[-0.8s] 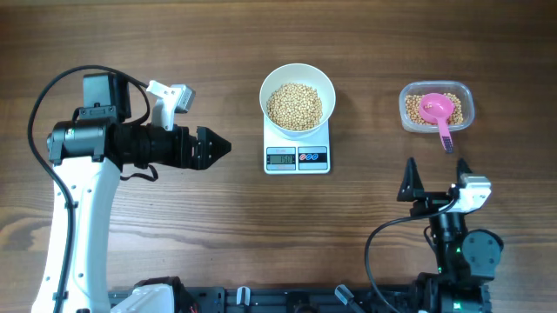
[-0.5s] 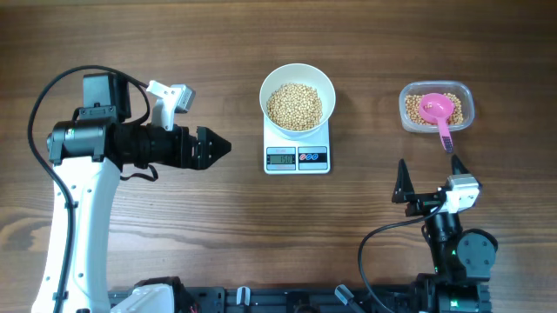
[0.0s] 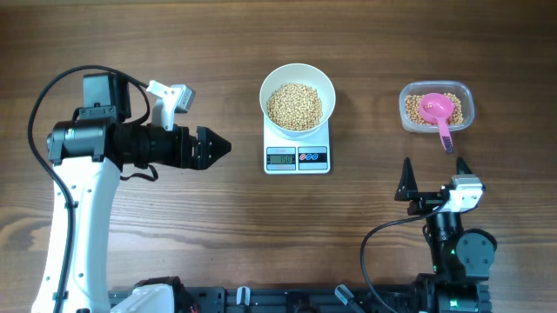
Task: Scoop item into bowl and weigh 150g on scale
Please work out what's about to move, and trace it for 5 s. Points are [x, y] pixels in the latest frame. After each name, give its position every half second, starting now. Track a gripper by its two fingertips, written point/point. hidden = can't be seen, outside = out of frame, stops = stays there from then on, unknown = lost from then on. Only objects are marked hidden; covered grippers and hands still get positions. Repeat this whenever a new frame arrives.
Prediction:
robot's left gripper: [198, 140]/[230, 146] [198, 140]/[230, 146] [198, 140]/[230, 146] [198, 140]/[230, 146] [198, 140]/[230, 146] [174, 130]/[217, 149] [151, 184]/[206, 208] [154, 156]/[204, 170] [147, 159]/[197, 167] [152, 158]/[199, 165] [136, 168]/[183, 164]

